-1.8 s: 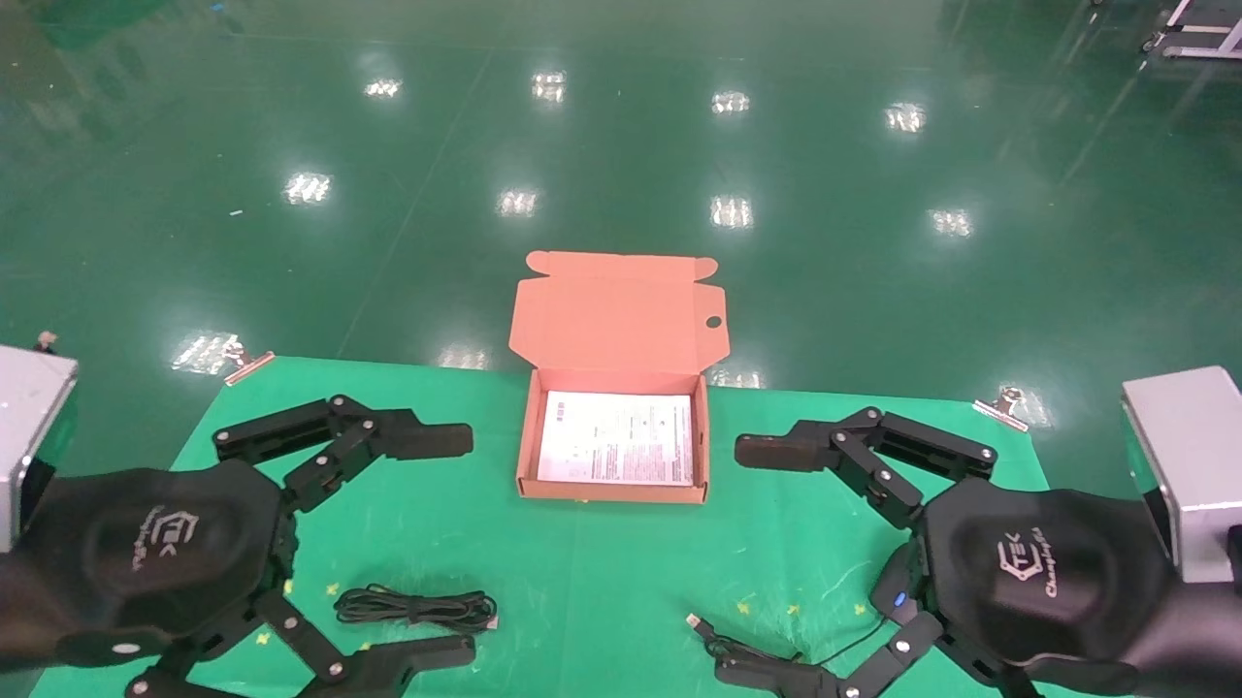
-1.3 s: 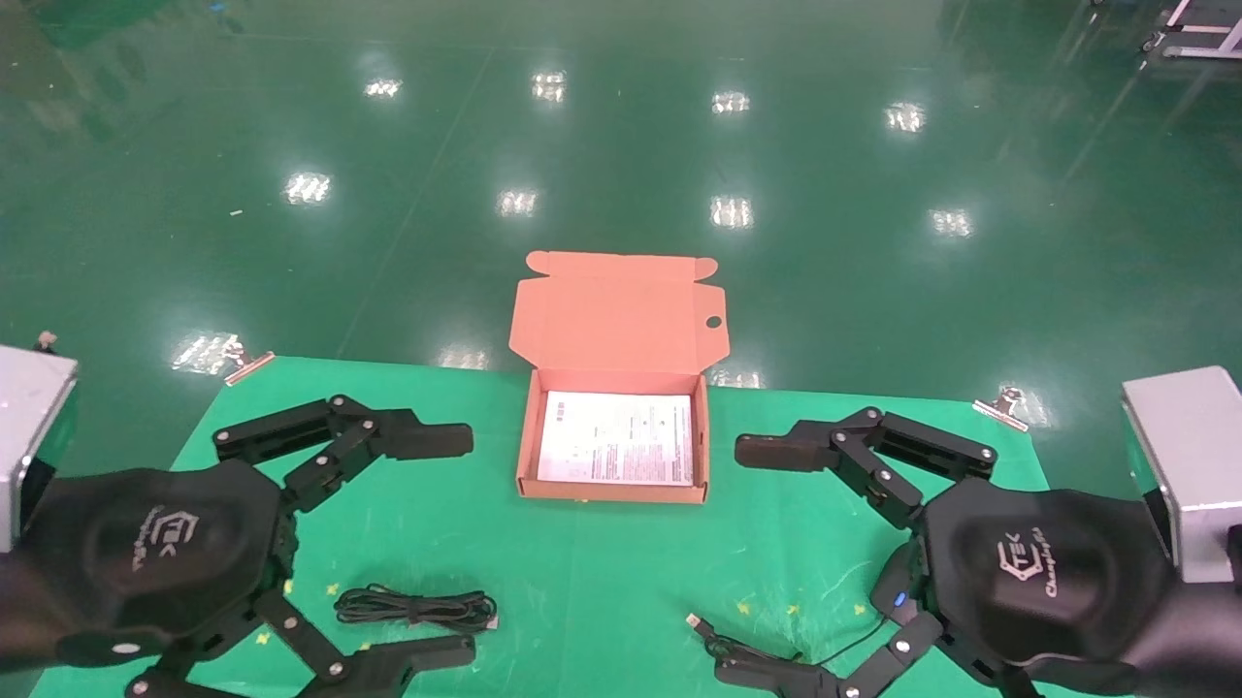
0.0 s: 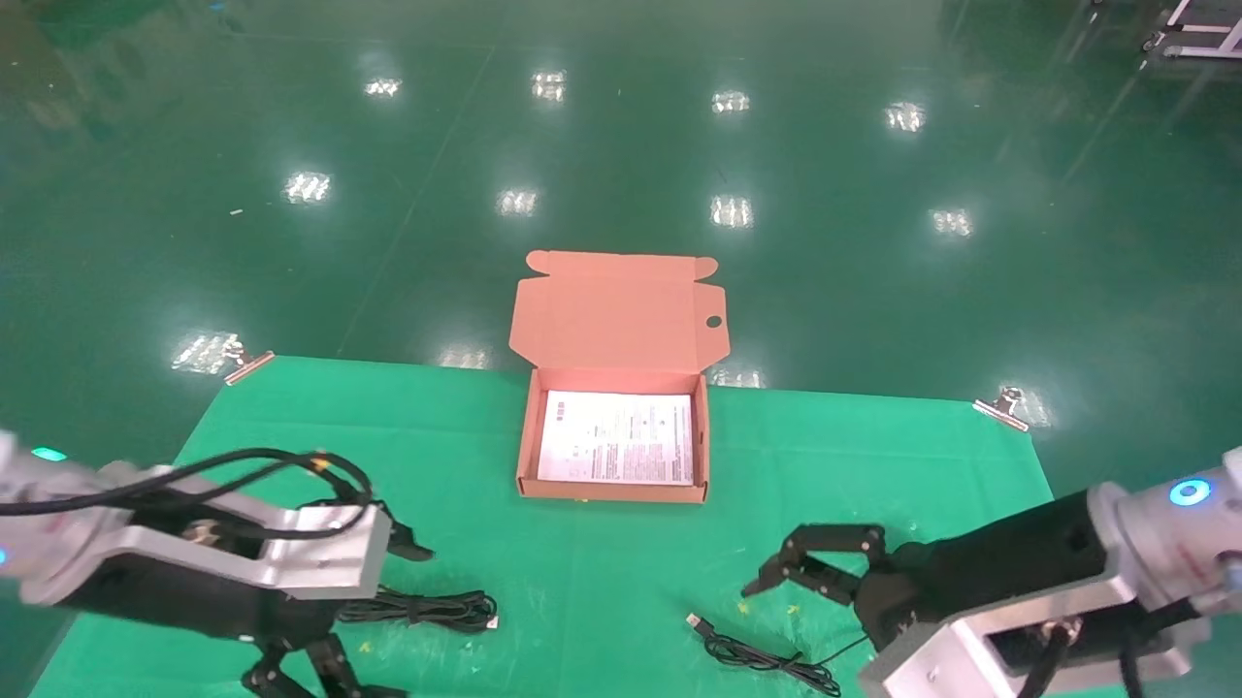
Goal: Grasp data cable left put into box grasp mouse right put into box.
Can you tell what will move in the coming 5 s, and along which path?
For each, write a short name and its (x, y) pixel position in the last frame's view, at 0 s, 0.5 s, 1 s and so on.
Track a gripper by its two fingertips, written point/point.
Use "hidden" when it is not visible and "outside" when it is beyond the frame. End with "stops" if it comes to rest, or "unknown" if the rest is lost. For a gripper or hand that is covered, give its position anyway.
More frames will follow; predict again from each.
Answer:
coiled black data cable: (415, 609) (415, 609) (415, 609) (415, 609) (415, 609) (415, 609) (415, 609) (415, 609) (418, 606) (419, 605) (421, 555)
robot's left gripper: outside/(427, 587) (354, 672)/(384, 578) (368, 660)/(392, 575) (379, 664)/(399, 584) (382, 663)/(397, 586) (376, 656)/(389, 580) (374, 652)/(385, 580) (379, 646)/(388, 590) (383, 631)/(388, 607) (386, 623)/(387, 614) (385, 574)/(386, 566)
robot's right gripper: outside/(768, 614) outside/(798, 643) outside/(818, 647) outside/(812, 671) outside/(784, 649) outside/(784, 644) outside/(787, 646) outside/(788, 658) (797, 696)/(791, 674) (795, 688)/(793, 682) (813, 644)/(812, 640)

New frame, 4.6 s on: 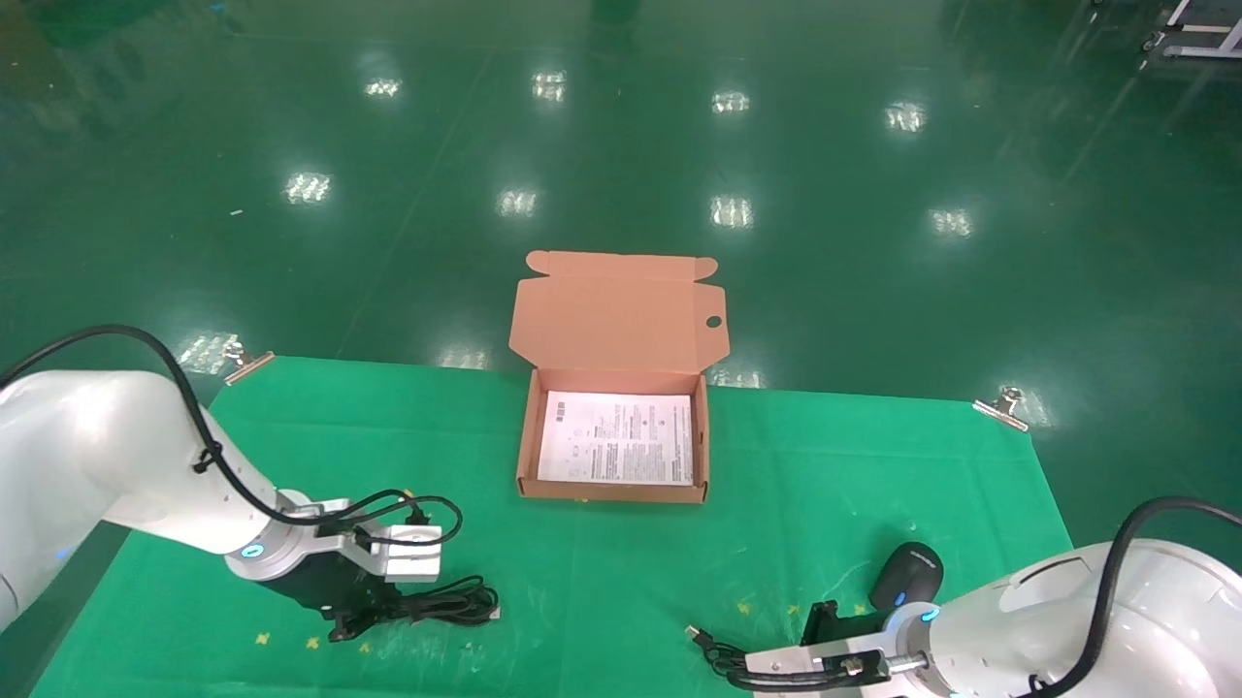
coiled black data cable: (419, 605) (421, 543) (423, 421) (424, 298) (412, 219) (378, 204) (346, 232) (314, 260) (301, 271) (301, 271) (338, 285)
black wired mouse: (906, 582) (906, 578) (831, 469) (756, 360) (700, 298) (675, 306) (622, 347) (569, 387) (561, 423) (582, 436) (603, 452)
robot's left gripper: (386, 620)/(387, 611) (382, 555)/(383, 547) (351, 444)/(352, 436) (361, 312)/(362, 304) (359, 216)/(359, 207) (325, 219)/(325, 211) (256, 270)/(256, 261) (234, 280)/(233, 271) (233, 280)/(233, 272) (233, 280)/(233, 272) (271, 295)/(271, 287)
robot's right gripper: (794, 687)/(793, 682) (822, 620)/(821, 615) (869, 444)/(870, 440) (791, 258)/(792, 254) (689, 137)/(690, 132) (655, 173)/(656, 168) (612, 262)/(613, 258) (555, 307)/(556, 303) (570, 341)/(570, 337) (597, 356)/(598, 353) (610, 361)/(612, 355)

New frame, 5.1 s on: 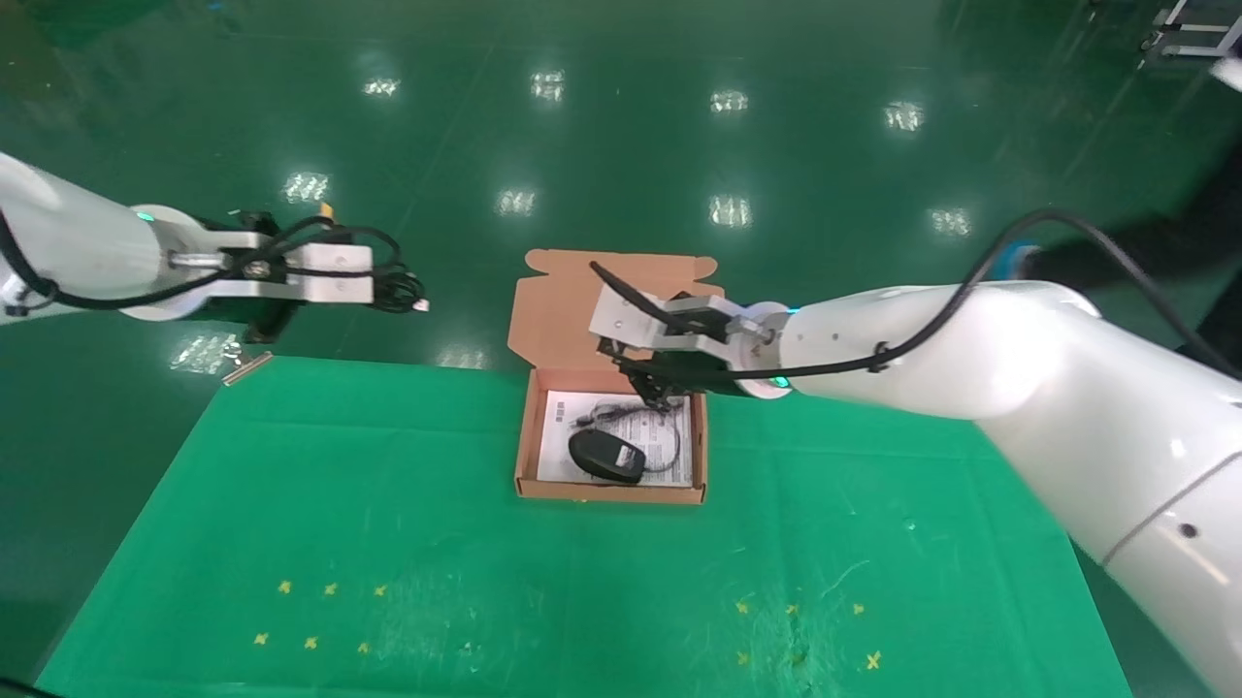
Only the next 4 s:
coiled black data cable: (347, 289) (472, 330) (544, 339) (586, 360) (594, 379) (582, 401) (569, 419) stops
robot's left gripper: (293, 303)/(293, 295) (430, 332)/(430, 324) (511, 339)/(512, 332) (548, 359)/(549, 352) (565, 373)/(567, 366) (565, 376)/(567, 363) (546, 344)/(548, 309) (491, 289)/(482, 226) (520, 388)/(497, 320)
robot's right gripper: (619, 361)/(621, 352) (693, 344)/(704, 312) (757, 340)/(782, 279) (793, 337)/(825, 263) (797, 337)/(829, 262) (797, 337)/(829, 262) (799, 321)/(832, 245) (804, 329)/(832, 250) (771, 434)/(800, 359)

